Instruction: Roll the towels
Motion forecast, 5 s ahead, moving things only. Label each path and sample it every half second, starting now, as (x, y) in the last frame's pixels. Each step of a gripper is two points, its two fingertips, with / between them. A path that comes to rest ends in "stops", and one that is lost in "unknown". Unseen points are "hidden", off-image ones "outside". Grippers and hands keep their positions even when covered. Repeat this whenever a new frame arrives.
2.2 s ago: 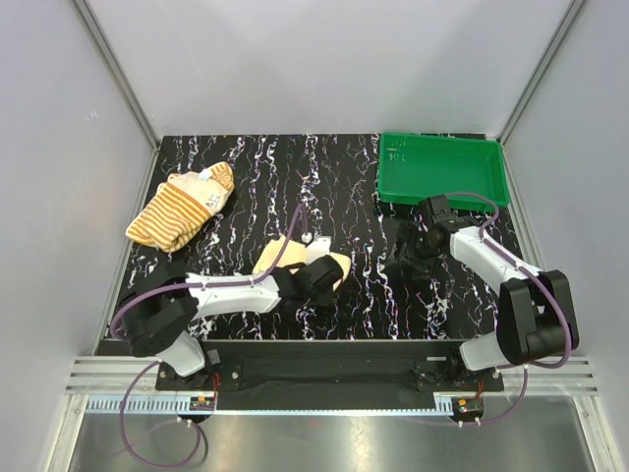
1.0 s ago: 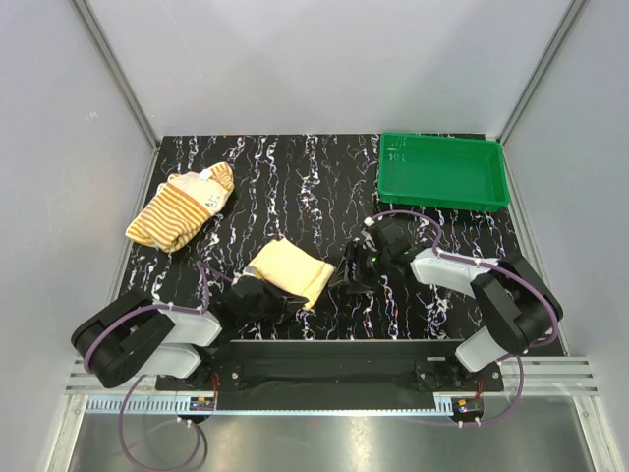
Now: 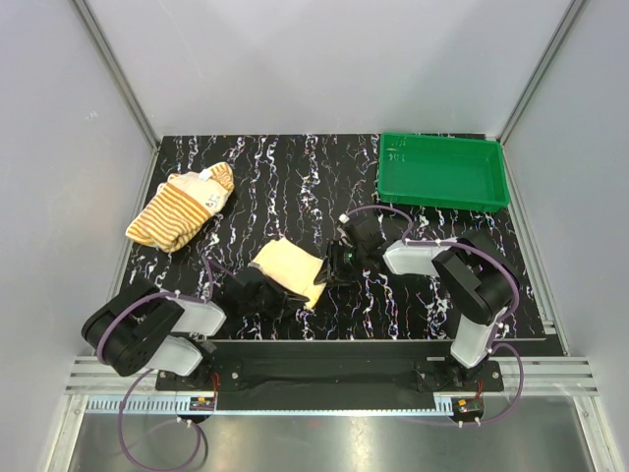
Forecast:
robot's left gripper: (307, 300)/(308, 299) (297, 306)/(302, 298) (295, 286)/(308, 281) (319, 296)/(333, 303) (334, 299)/(345, 308) (326, 301)/(338, 309) (327, 305)/(338, 313) (341, 298)/(348, 302) (332, 303)/(337, 306) (324, 302)/(336, 308) (320, 305)/(333, 312)
robot's right gripper: (316, 282)/(324, 284) (319, 282)/(319, 282) (322, 282)/(322, 282) (332, 287)/(332, 287) (336, 291)/(336, 291) stops

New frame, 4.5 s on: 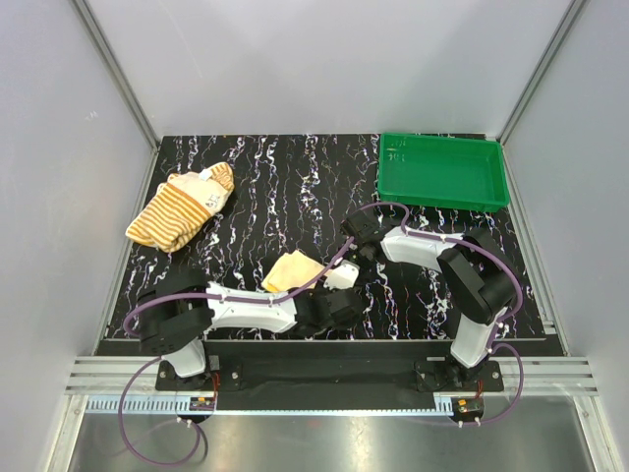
yellow towel: (297, 276) (298, 276) (300, 278) (303, 279) (307, 280) (309, 286) (312, 291) (315, 297) (313, 298) stops
robot's left gripper: (323, 302)/(336, 308) (320, 306)/(333, 313) (323, 308)/(333, 314) (328, 307)/(331, 310) (331, 312)/(335, 315) (349, 322)/(353, 323) (340, 315)/(343, 315) (334, 311)/(336, 310) (332, 313)/(334, 311) (331, 313)/(333, 311) (321, 311)/(332, 305)
robot's right gripper: (340, 294)/(340, 294) (340, 294)/(340, 294) (341, 294)/(341, 294) (345, 292)/(352, 293) (383, 250)/(402, 254) (385, 264)/(410, 272) (370, 285)/(389, 298) (350, 298)/(366, 307) (335, 296)/(348, 303) (331, 299)/(335, 300) (331, 297)/(334, 298)

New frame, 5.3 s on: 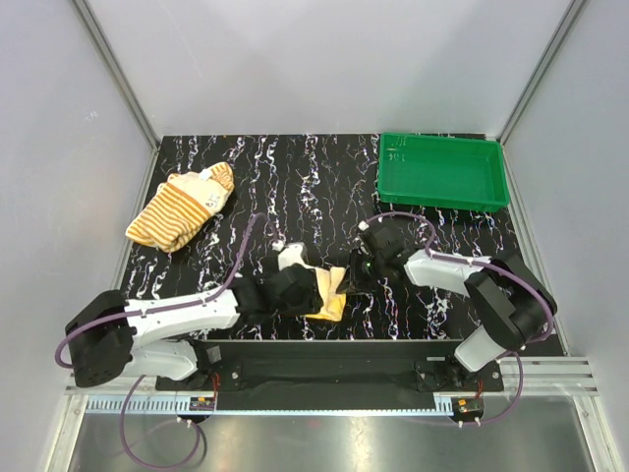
yellow towel: (314, 292) (316, 292) (317, 292) (317, 292) (318, 294) (313, 289) (299, 287) (293, 289) (290, 292) (291, 292) (302, 287)
robot's left gripper: (305, 301)/(322, 301) (334, 303)/(350, 313) (339, 305)/(355, 318) (334, 311)/(350, 324) (343, 317)/(344, 318) (337, 312)/(339, 313) (316, 304)/(318, 304) (305, 307)/(306, 307) (303, 310)/(305, 310) (307, 310)/(308, 309) (306, 307)/(324, 305)
robot's right gripper: (339, 291)/(342, 292) (342, 294)/(345, 294) (344, 297)/(348, 297) (344, 297)/(348, 297) (345, 298)/(349, 298) (360, 263)/(382, 268) (368, 251)/(390, 258) (346, 267)/(362, 277) (313, 290)/(328, 295) (306, 294)/(311, 295) (313, 292)/(316, 292)

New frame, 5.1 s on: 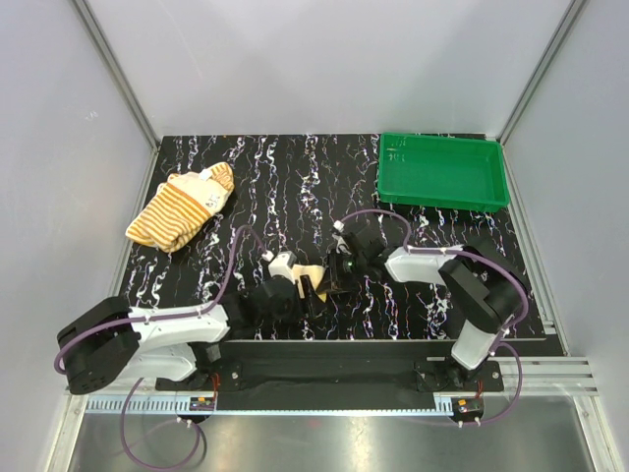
yellow towel: (306, 285) (330, 282) (333, 285) (335, 288) (334, 287) (332, 284) (336, 285) (329, 280) stops
robot's left gripper: (305, 305)/(325, 304) (318, 303)/(341, 311) (336, 299)/(356, 310) (349, 303)/(365, 313) (351, 307)/(352, 308) (343, 305)/(344, 305) (336, 302)/(337, 302) (330, 296)/(331, 296) (331, 294)/(331, 293) (328, 294)/(329, 294) (319, 298)/(326, 295)
robot's right gripper: (319, 292)/(322, 292) (346, 290)/(350, 290) (354, 293)/(358, 293) (355, 293)/(359, 293) (355, 294)/(358, 294) (362, 277)/(384, 278) (374, 263)/(397, 267) (353, 276)/(371, 283) (340, 279)/(354, 286) (331, 283)/(335, 285) (332, 282)/(336, 284)

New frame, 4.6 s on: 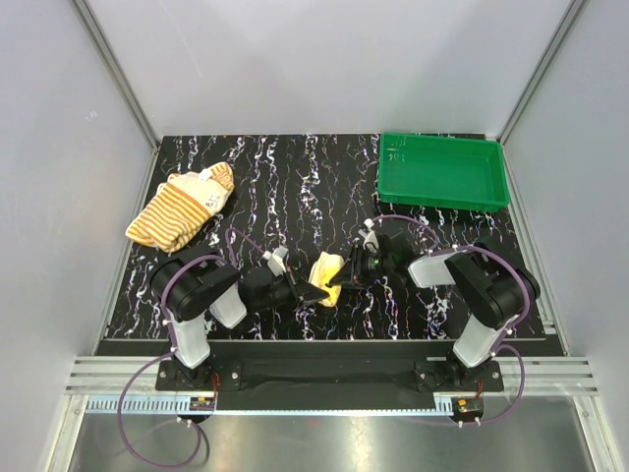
yellow towel: (326, 278) (326, 278) (330, 274) (330, 273) (330, 271) (336, 266) (342, 260) (345, 255) (348, 255) (350, 258) (352, 260)
robot's left gripper: (328, 294)/(328, 293) (318, 298)/(326, 295) (326, 296)/(339, 300) (328, 294)/(345, 302) (327, 289)/(348, 301) (330, 286)/(335, 289) (336, 280)/(340, 282) (335, 273)/(339, 274) (338, 273)/(343, 274) (343, 276)/(347, 277) (345, 277)/(349, 278)
robot's right gripper: (331, 283)/(335, 285) (332, 282)/(336, 283) (336, 280)/(341, 282) (337, 281)/(342, 283) (338, 281)/(343, 282) (340, 278)/(345, 279) (356, 268)/(378, 273) (358, 277)/(379, 284) (345, 265)/(362, 276) (348, 253)/(364, 266) (348, 256)/(355, 262)

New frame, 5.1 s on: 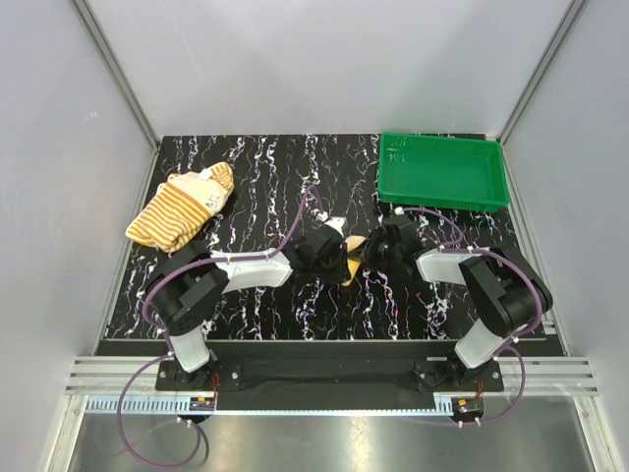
yellow towel: (352, 260) (368, 213) (407, 161) (402, 168) (394, 173) (385, 171) (384, 172) (387, 173) (384, 172) (378, 169) (376, 170)
green plastic tray: (442, 171) (442, 171) (442, 171) (442, 171) (440, 171) (433, 171) (432, 171) (432, 171) (431, 171) (428, 171) (426, 171)
robot's left gripper: (345, 277)/(350, 278) (320, 292)/(338, 296) (313, 309)/(329, 313) (323, 306)/(337, 310) (328, 304)/(341, 308) (329, 304)/(342, 307) stops
robot's right gripper: (348, 256)/(352, 260) (372, 182)/(377, 185) (404, 157)/(408, 161) (393, 165)/(395, 168) (393, 175)/(397, 178) (381, 173)/(389, 176) (379, 172)/(400, 177) (379, 171)/(400, 177) (380, 171)/(393, 175) (378, 171)/(383, 173) (374, 173)/(381, 175)

